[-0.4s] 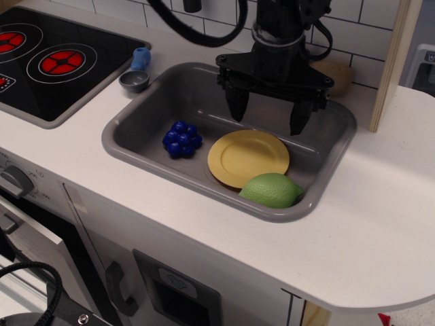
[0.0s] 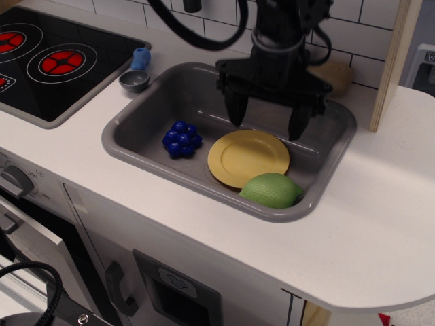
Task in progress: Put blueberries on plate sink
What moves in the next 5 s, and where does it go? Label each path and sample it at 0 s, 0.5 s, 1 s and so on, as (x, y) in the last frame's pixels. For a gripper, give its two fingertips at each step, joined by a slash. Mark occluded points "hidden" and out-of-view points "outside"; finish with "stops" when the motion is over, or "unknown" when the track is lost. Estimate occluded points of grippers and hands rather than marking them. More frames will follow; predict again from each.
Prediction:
blue toy blueberry cluster: (182, 139) (182, 139) (182, 139) (182, 139) (182, 139) (183, 139) (184, 139) (185, 123) (230, 123) (241, 140) (246, 143)
black robot gripper: (237, 125)/(293, 139) (217, 131)/(269, 136) (197, 136)/(245, 132) (177, 142)/(220, 129) (169, 154)/(210, 137) (168, 160)/(207, 142) (169, 162)/(207, 143) (170, 147)/(208, 129) (213, 145)/(254, 128) (224, 162)/(263, 146) (230, 162)/(271, 146)

